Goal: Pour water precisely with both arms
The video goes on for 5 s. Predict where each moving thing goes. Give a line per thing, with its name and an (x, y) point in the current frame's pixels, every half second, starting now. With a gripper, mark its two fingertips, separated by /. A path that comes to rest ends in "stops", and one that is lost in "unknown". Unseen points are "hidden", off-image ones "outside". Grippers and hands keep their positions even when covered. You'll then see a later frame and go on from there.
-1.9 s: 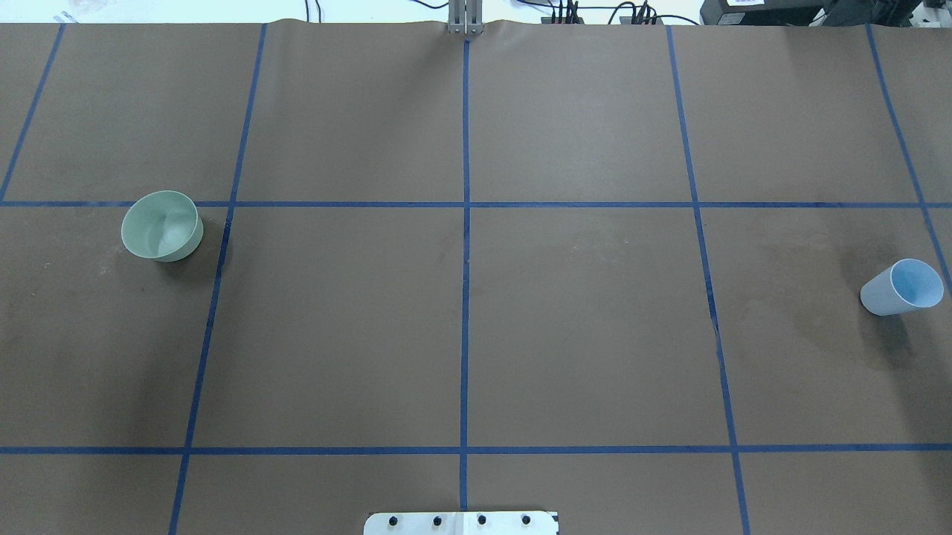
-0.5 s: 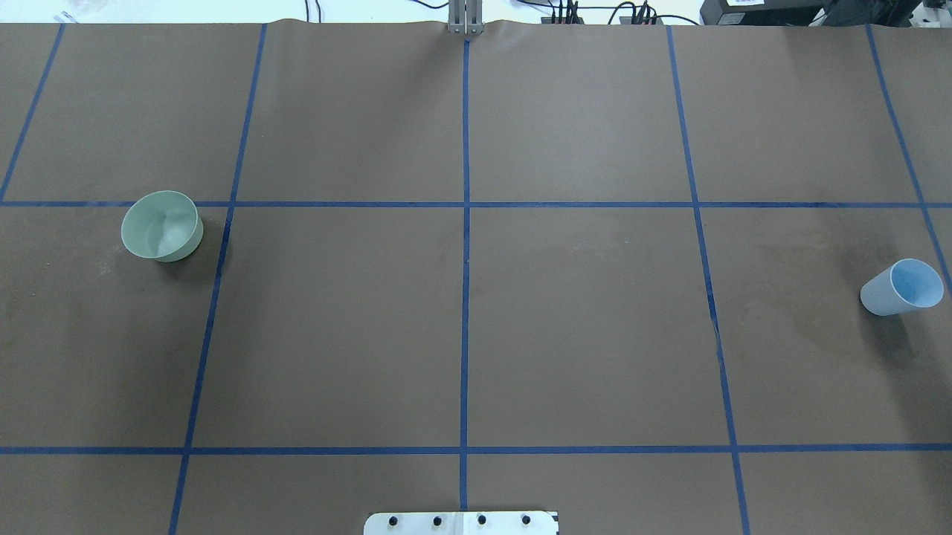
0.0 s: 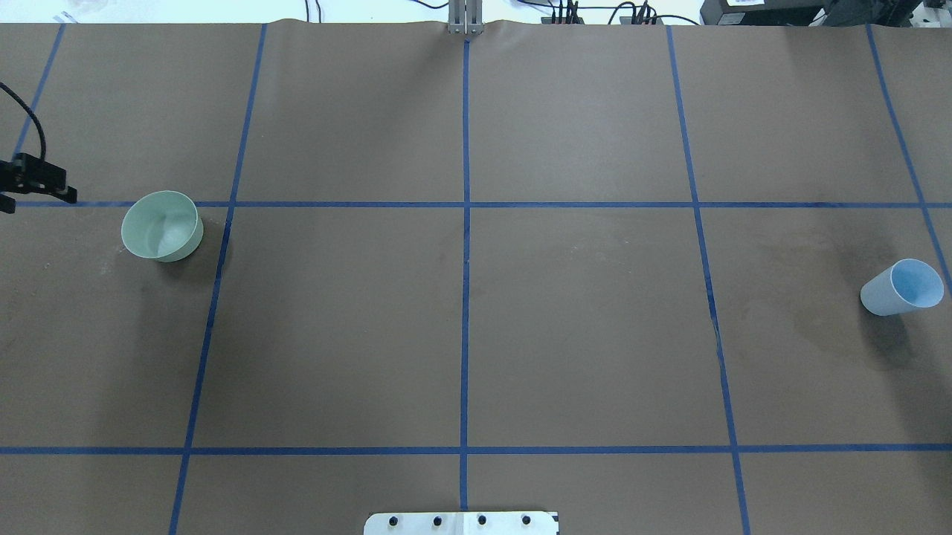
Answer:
pale green bowl: (162, 226) (162, 226) (162, 226) (163, 225) (161, 211) (190, 167) (301, 187) (416, 229) (467, 256) (474, 263) (473, 262)
robot's left gripper: (10, 204)/(68, 196) (83, 235)/(138, 226) (104, 231)/(154, 223) (125, 232)/(144, 229) (125, 226)/(126, 226) (151, 180)/(152, 180) (312, 181)/(314, 180) (411, 249)/(412, 248) (433, 272)/(435, 271) (437, 274)/(443, 270) (380, 217)/(429, 192)

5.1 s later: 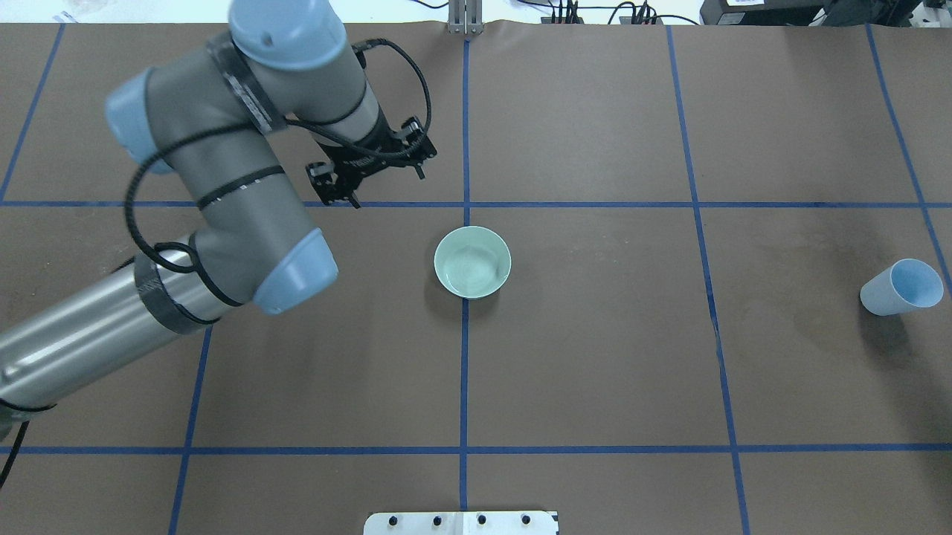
robot's left gripper: (367, 206)/(420, 182) (304, 171)/(368, 150) (288, 178)/(352, 158) (285, 178)/(349, 159) (286, 179)/(350, 159) (284, 181)/(348, 162) (283, 184)/(346, 164) (279, 189)/(342, 170) stops
robot's right gripper: outside outside outside outside outside (917, 318)/outside (891, 316)/outside (884, 303)/(949, 311) (880, 299)/(945, 305) (873, 297)/(937, 304) (866, 294)/(929, 300)

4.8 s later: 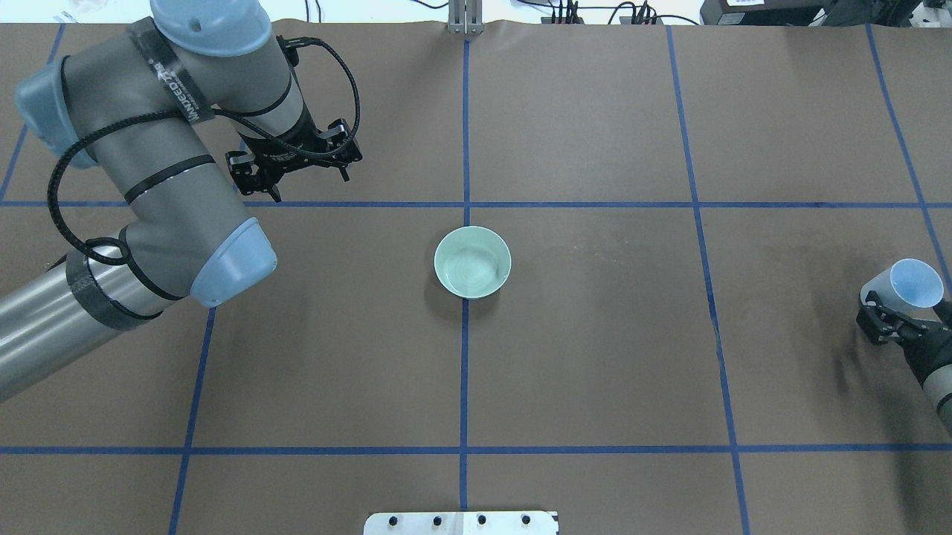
light blue cup: (903, 287) (903, 287) (903, 287) (903, 287) (903, 287) (907, 286) (912, 280) (914, 247) (850, 207) (777, 166) (701, 176)
robot's left gripper: (280, 195)/(342, 176) (280, 195)/(341, 177) (279, 197)/(341, 178) (279, 198)/(340, 180) (279, 199)/(341, 181) (280, 199)/(341, 181) (280, 200)/(341, 181) (280, 200)/(342, 182) (281, 200)/(342, 182) (280, 197)/(342, 179) (263, 183)/(327, 170)
robot's right gripper: (871, 296)/(935, 302) (865, 293)/(927, 299) (866, 292)/(929, 298) (864, 293)/(925, 300) (863, 294)/(924, 300) (864, 293)/(920, 299) (872, 286)/(916, 291) (874, 257)/(919, 262) (831, 217)/(873, 210) (741, 189)/(777, 173) (668, 206)/(699, 185)

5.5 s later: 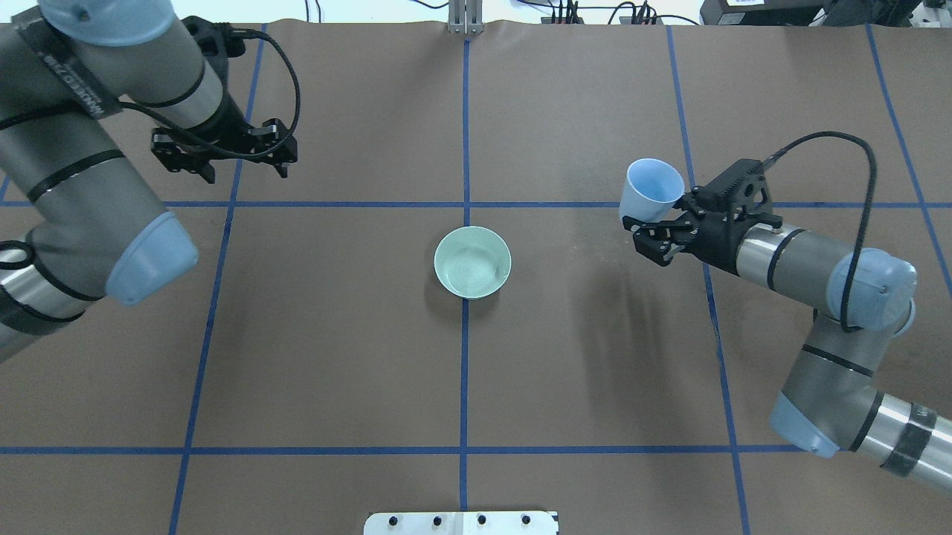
light blue cup: (650, 192) (555, 240) (518, 261) (507, 268) (502, 273) (501, 279) (501, 285) hidden hidden hidden hidden
robot's left gripper: (180, 173)/(247, 174) (142, 155)/(210, 160) (99, 138)/(168, 148) (79, 133)/(149, 144) (72, 131)/(143, 141) stops
robot's right gripper: (590, 231)/(621, 207) (541, 274)/(572, 245) (508, 301)/(536, 268) (507, 300)/(534, 267) (497, 300)/(526, 269) (492, 304)/(521, 274) (497, 314)/(527, 284) (487, 314)/(517, 283) (487, 315)/(517, 284) (495, 318)/(525, 287) (500, 320)/(529, 288)

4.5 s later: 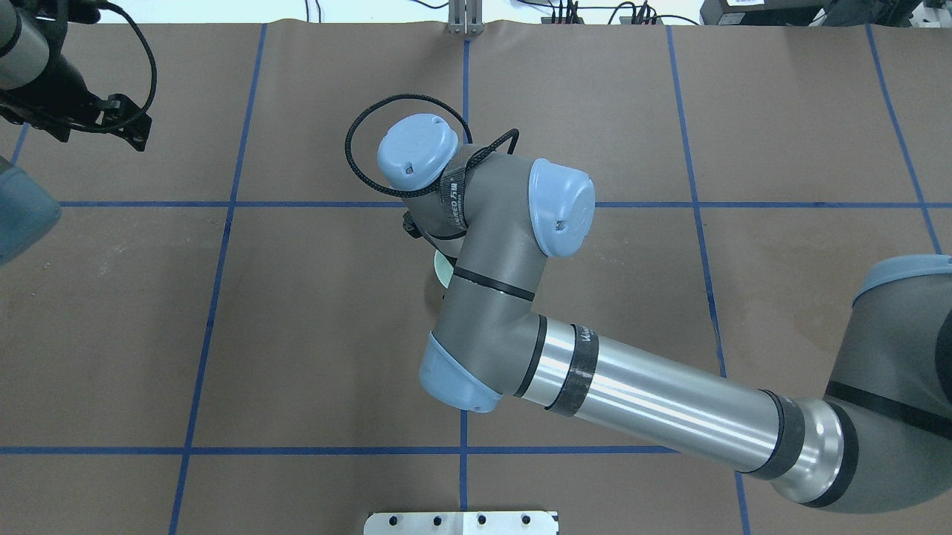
light blue cup: hidden hidden hidden hidden (559, 183) (624, 152) (738, 179) (830, 205) (810, 223) (788, 242) (776, 256)
robot's right gripper: (495, 318)/(525, 287) (500, 320)/(529, 288) (501, 318)/(530, 285) (508, 287)/(541, 260) (530, 217)/(570, 200) (615, 180)/(659, 170) (762, 198)/(810, 198) (793, 216)/(838, 222) (774, 232)/(818, 238) (753, 251)/(797, 254) (743, 265)/(786, 267)

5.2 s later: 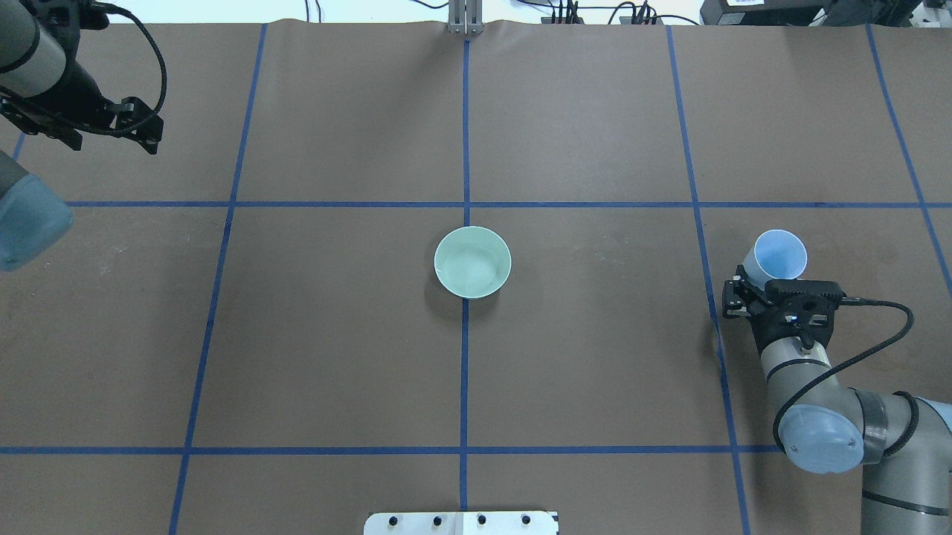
robot's left gripper: (81, 144)/(152, 149) (81, 144)/(152, 149) (81, 144)/(152, 148) (82, 143)/(152, 148) (83, 142)/(153, 147) (83, 141)/(153, 146) (84, 140)/(155, 145) (147, 162)/(212, 163) (253, 187)/(314, 179) (340, 201)/(396, 186) (389, 236)/(441, 221)
robot's right gripper: (740, 269)/(783, 271) (736, 276)/(778, 278) (730, 277)/(781, 278) (727, 276)/(784, 279) (736, 284)/(794, 286) (745, 293)/(805, 294) (765, 298)/(827, 297) (785, 282)/(852, 280) (833, 234)/(905, 228) (909, 192)/outside outside

